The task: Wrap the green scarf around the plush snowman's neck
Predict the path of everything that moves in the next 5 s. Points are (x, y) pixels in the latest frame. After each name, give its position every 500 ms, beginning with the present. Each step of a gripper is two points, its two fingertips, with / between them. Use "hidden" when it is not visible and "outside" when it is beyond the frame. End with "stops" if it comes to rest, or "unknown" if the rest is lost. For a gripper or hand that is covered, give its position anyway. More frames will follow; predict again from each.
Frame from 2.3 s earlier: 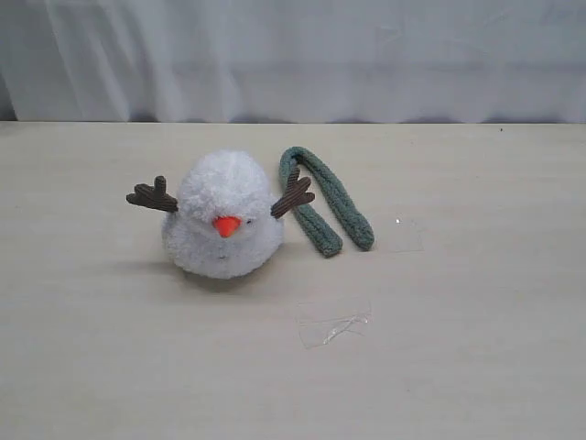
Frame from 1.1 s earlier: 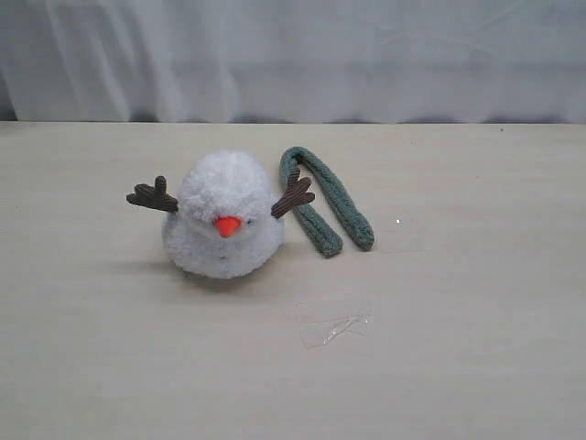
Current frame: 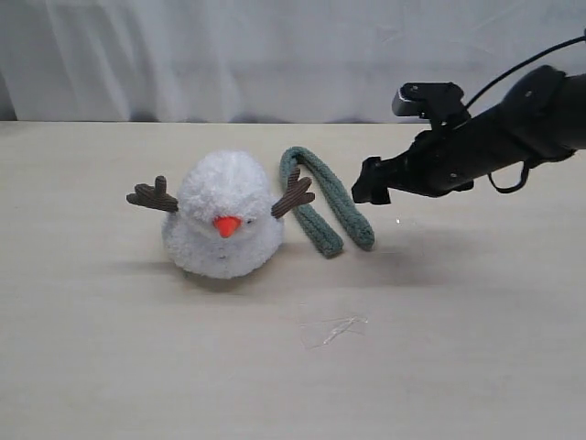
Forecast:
green scarf: (325, 200) (325, 200) (325, 200) (326, 201) (328, 201) (343, 176) (404, 94) (317, 88) (153, 141) (137, 156) (138, 158)
robot's right gripper: (356, 195)/(418, 187) (341, 209)/(392, 196) (322, 206)/(370, 189) (329, 213)/(358, 201) (339, 215)/(347, 212) (346, 172)/(349, 171) (465, 1)/outside outside outside (119, 58)/(122, 52) (139, 38)/(141, 32)

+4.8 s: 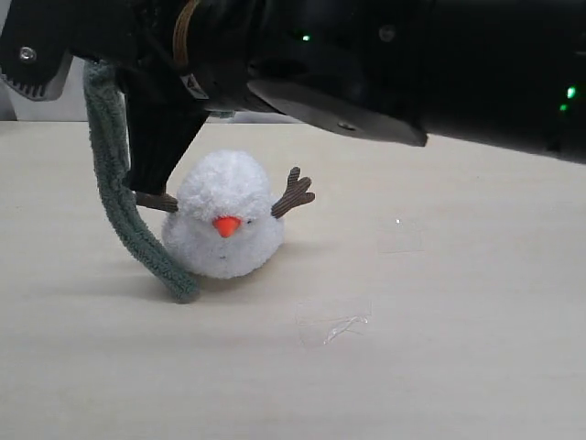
green scarf: (128, 165) (154, 147) (181, 137) (184, 143) (188, 154) (193, 164) (183, 159) (156, 148) (156, 143) (174, 139) (189, 148)
robot's right gripper: (129, 68)/(131, 61) (159, 23)/(160, 17) outside outside (255, 31)/(259, 28) (262, 88)/(265, 85) (212, 30)/(215, 26) (139, 30)/(141, 25) outside outside (258, 3)/outside

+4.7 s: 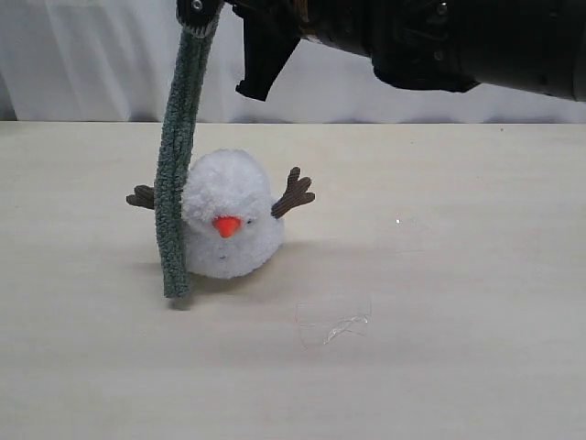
green scarf: (181, 137) (194, 154) (207, 171) (220, 188) (222, 202) (222, 208) (222, 213) stops
robot's right gripper: outside (282, 14)/(284, 10) (288, 65)/(291, 62) (300, 157)/(303, 155) (286, 208)/(289, 206) (280, 238)/(283, 236) (252, 253)/(298, 233) (255, 214)/(304, 193) (295, 126)/(299, 125) (346, 110)/(350, 107) (347, 118)/(351, 116)

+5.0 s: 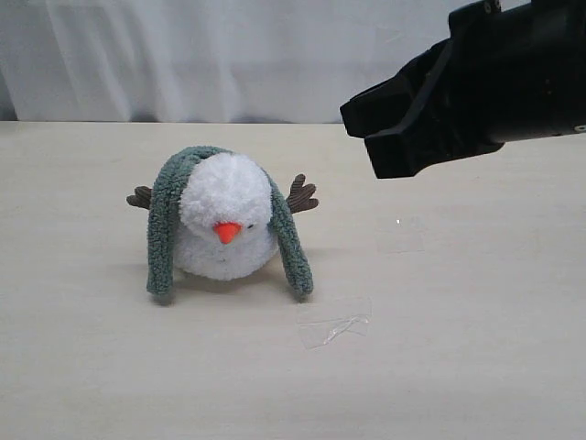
robot's left gripper: outside outside (65, 125)/(65, 125) (151, 154)/(152, 154) (144, 138)/(183, 165) (163, 130)/(187, 148) (164, 179)/(177, 192) (187, 185)/(204, 206) (174, 181)/(195, 201) (183, 175)/(202, 197) (185, 156)/(205, 179)
robot's right gripper: (347, 118)/(351, 116) (347, 124)/(350, 121) (317, 152)/(320, 150) (288, 173)/(292, 171) (263, 91)/(267, 90) (277, 106)/(280, 105) (258, 173)/(261, 172) (255, 174)/(258, 173) (255, 174)/(258, 173) (228, 155)/(231, 154) (221, 150)/(224, 148)

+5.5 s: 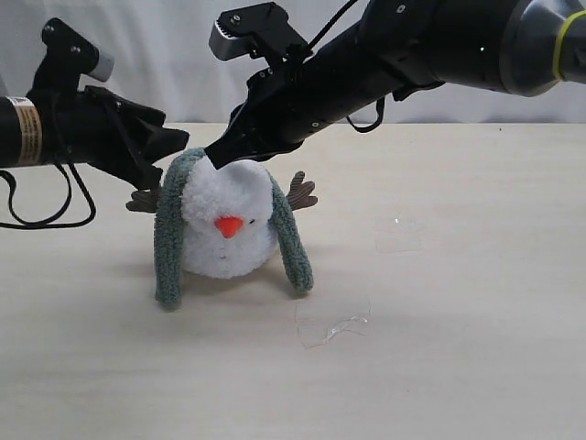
green scarf: (226, 218) (226, 218) (226, 218) (226, 218) (226, 218) (232, 221) (237, 224) (234, 223) (226, 217) (220, 214) (218, 215)
robot's left gripper: (171, 126)/(194, 148) (172, 139)/(172, 139) (41, 159)/(41, 159) (131, 237)/(138, 241) (154, 230)/(178, 247) (187, 229)/(208, 248) (199, 258)/(211, 263) (194, 245)/(216, 261) (152, 186)/(184, 215) (174, 210)/(202, 240) (156, 141)/(163, 145)
robot's right gripper: (221, 153)/(223, 152) (220, 159)/(223, 157) (220, 159)/(223, 157) (220, 159)/(223, 158) (221, 172)/(224, 170) stops

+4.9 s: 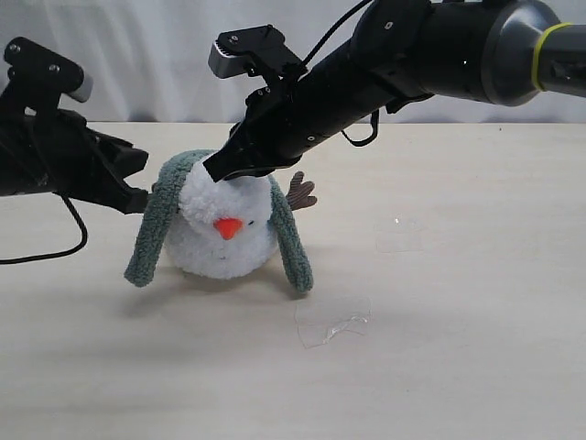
green scarf: (217, 214) (223, 219) (227, 223) stops
robot's left gripper: (139, 149)/(153, 158) (189, 166)/(189, 166) (191, 181)/(191, 181) (196, 202)/(196, 202) (187, 177)/(187, 177) (144, 133)/(144, 133) (8, 156)/(8, 156) (157, 291)/(157, 291) (146, 281)/(146, 281) (162, 278)/(162, 278) (190, 282)/(190, 282)
robot's right gripper: (221, 172)/(223, 170) (221, 172)/(223, 171) (221, 172)/(223, 171) (221, 172)/(223, 171) (221, 172)/(223, 171) (208, 107)/(211, 106) (328, 89)/(331, 86) (285, 153)/(287, 151) (239, 175)/(245, 172) (237, 188)/(243, 185) (236, 189)/(242, 185)

